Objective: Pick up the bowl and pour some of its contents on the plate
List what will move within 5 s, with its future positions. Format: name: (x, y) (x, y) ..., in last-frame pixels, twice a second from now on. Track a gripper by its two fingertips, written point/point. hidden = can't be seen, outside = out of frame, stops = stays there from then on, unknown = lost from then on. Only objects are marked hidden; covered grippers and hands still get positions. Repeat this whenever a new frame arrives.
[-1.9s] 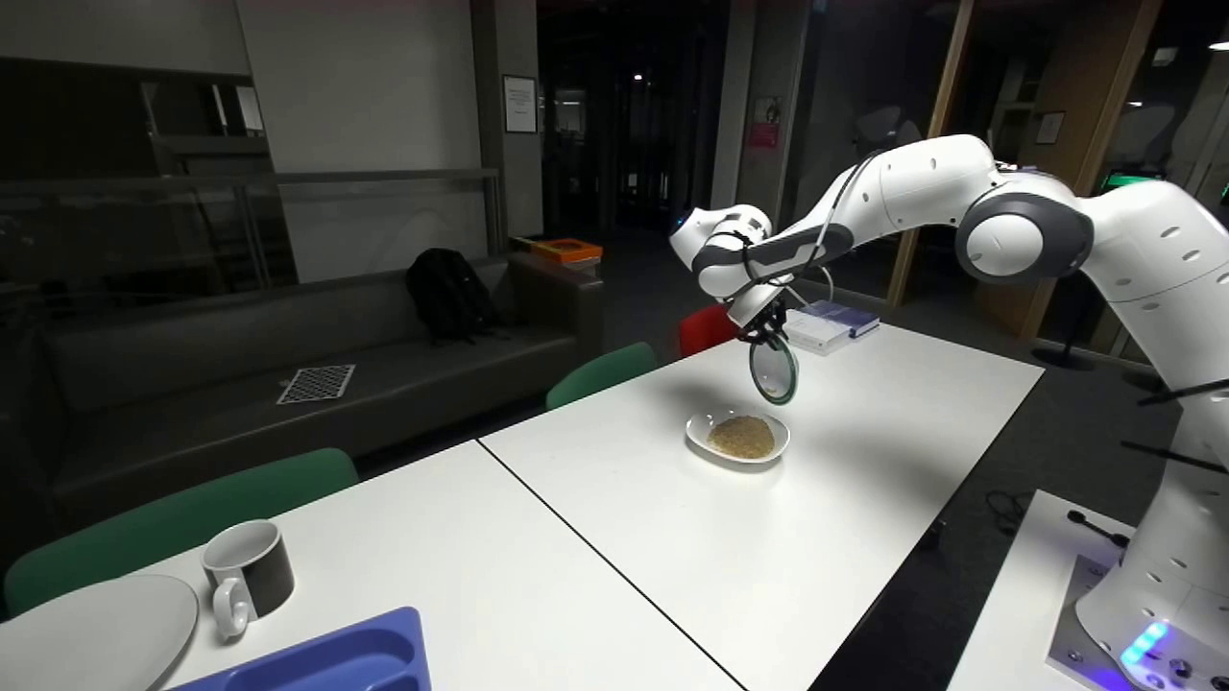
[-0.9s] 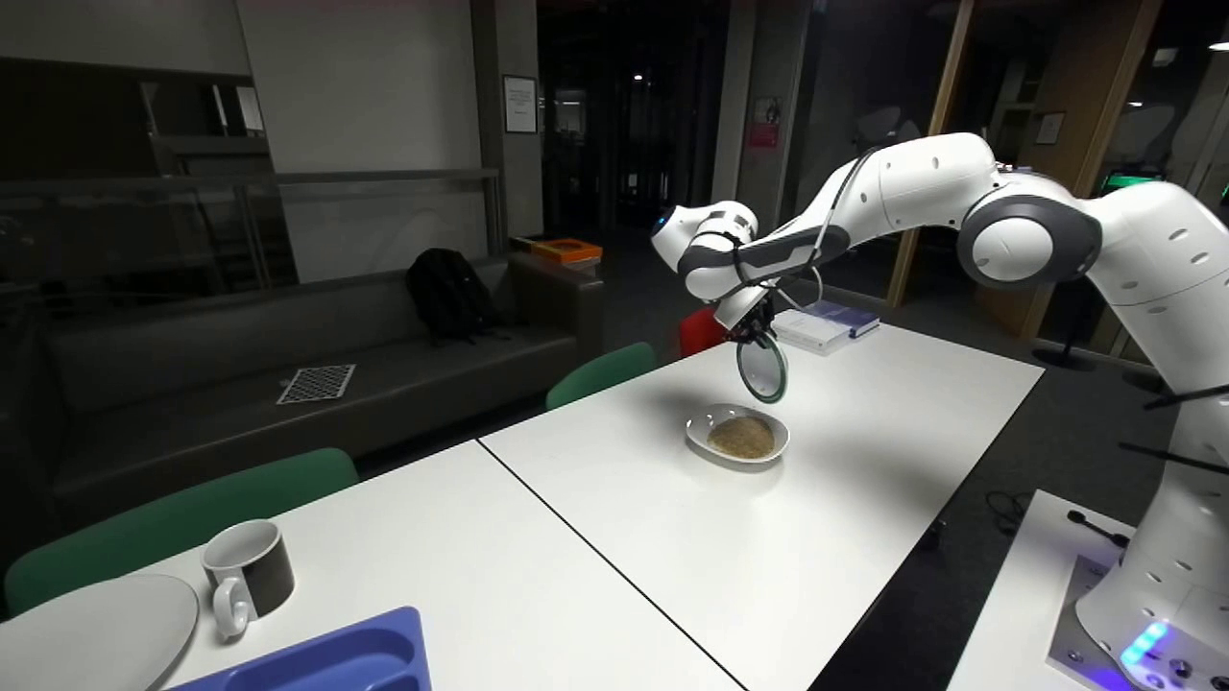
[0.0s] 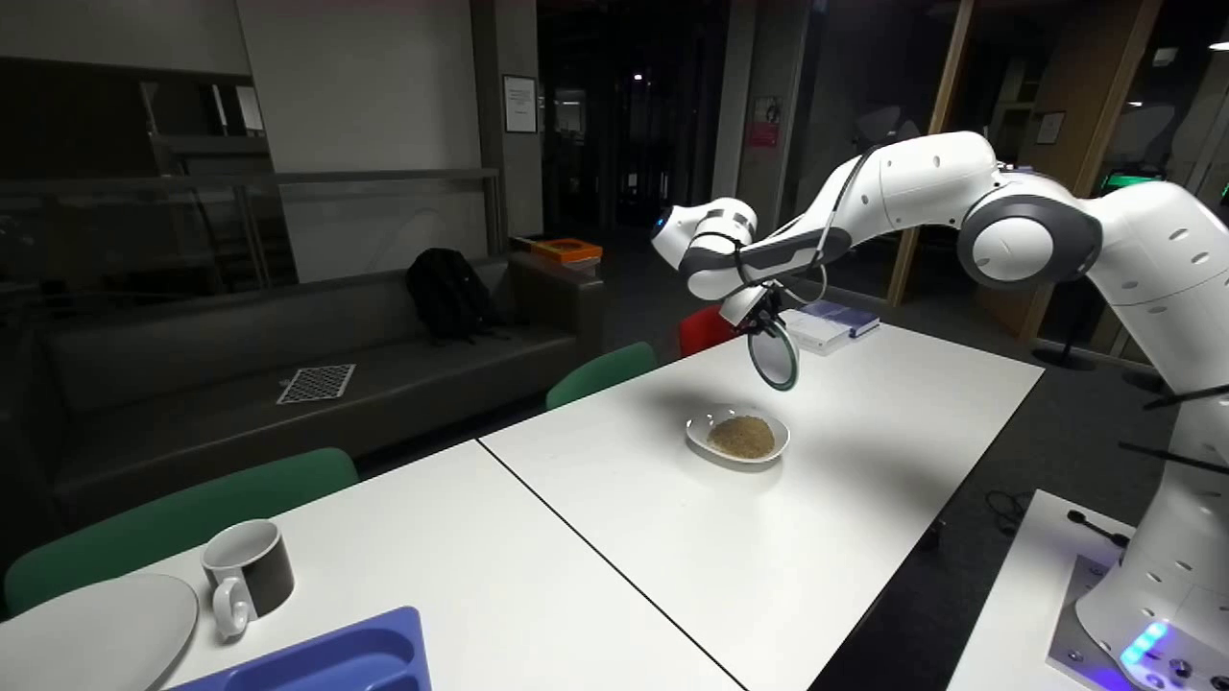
white bowl with green rim: (774, 355) (772, 357) (793, 317) (794, 296) (801, 271) (816, 271) (831, 271) (841, 280) (839, 288) (830, 298) (823, 311)
gripper: (783, 328)/(778, 334) (782, 334)/(776, 340) (809, 294)/(802, 298) (811, 276)/(804, 279) (828, 256)/(820, 256) (848, 252)/(841, 251) (863, 266)/(856, 264) (873, 278)/(867, 275) (869, 288)/(864, 285) (859, 302)/(854, 298) (851, 315)/(845, 311)

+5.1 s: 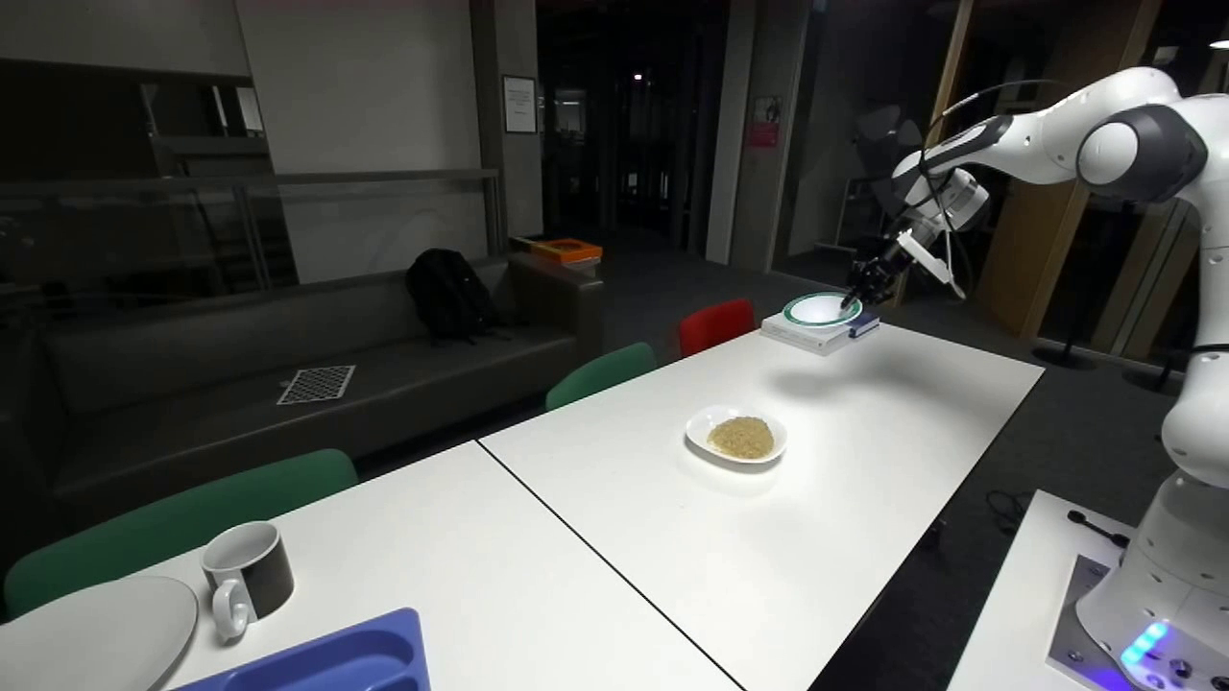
white bowl with green rim: (822, 313) (821, 316) (820, 318) (815, 324) (809, 331) (797, 339) (794, 343) (792, 354) (788, 369) stops
gripper: (850, 316)/(845, 312) (850, 316)/(845, 312) (849, 321)/(844, 317) (840, 325)/(835, 320) (836, 336)/(832, 331) (823, 345)/(819, 341) (818, 351)/(814, 346) (816, 365)/(812, 360) (813, 378)/(809, 374) stops

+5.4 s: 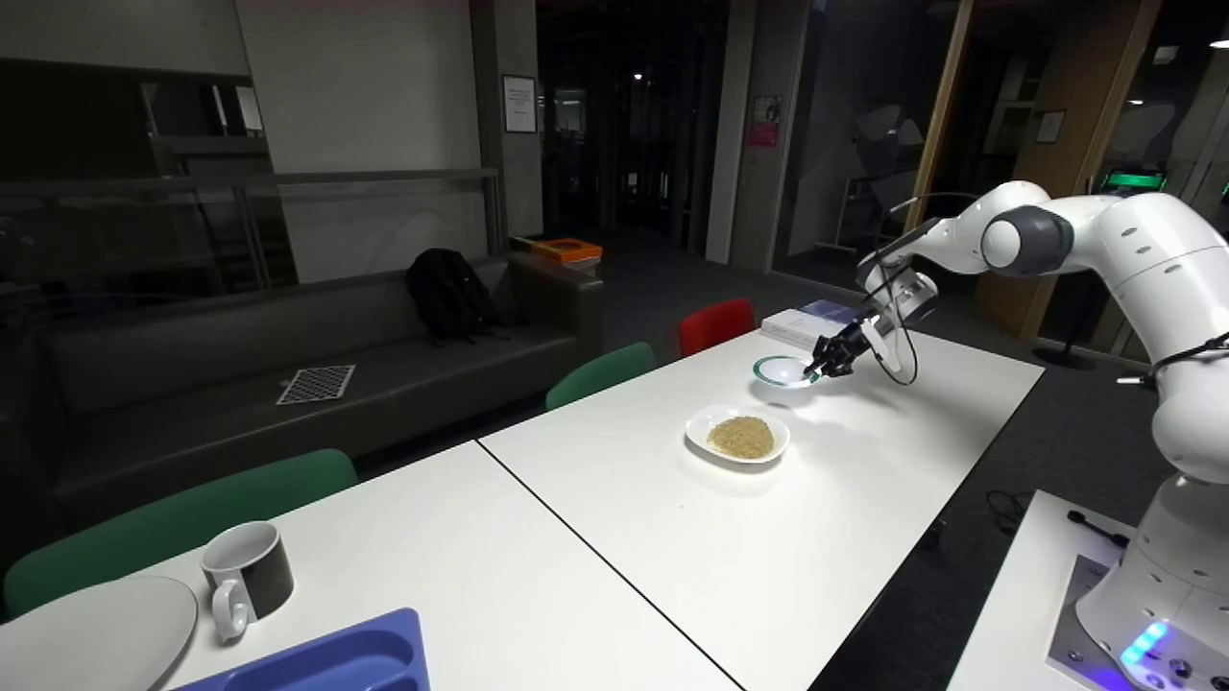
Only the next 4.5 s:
gripper: (811, 383)/(807, 378) (806, 395)/(802, 391) (807, 398)/(796, 386) (814, 398)/(793, 375) (824, 371)/(800, 352) (865, 336)/(834, 324) (886, 313)/(855, 303) (898, 309)/(871, 304) (911, 309)/(893, 311) (913, 309)/(896, 312)

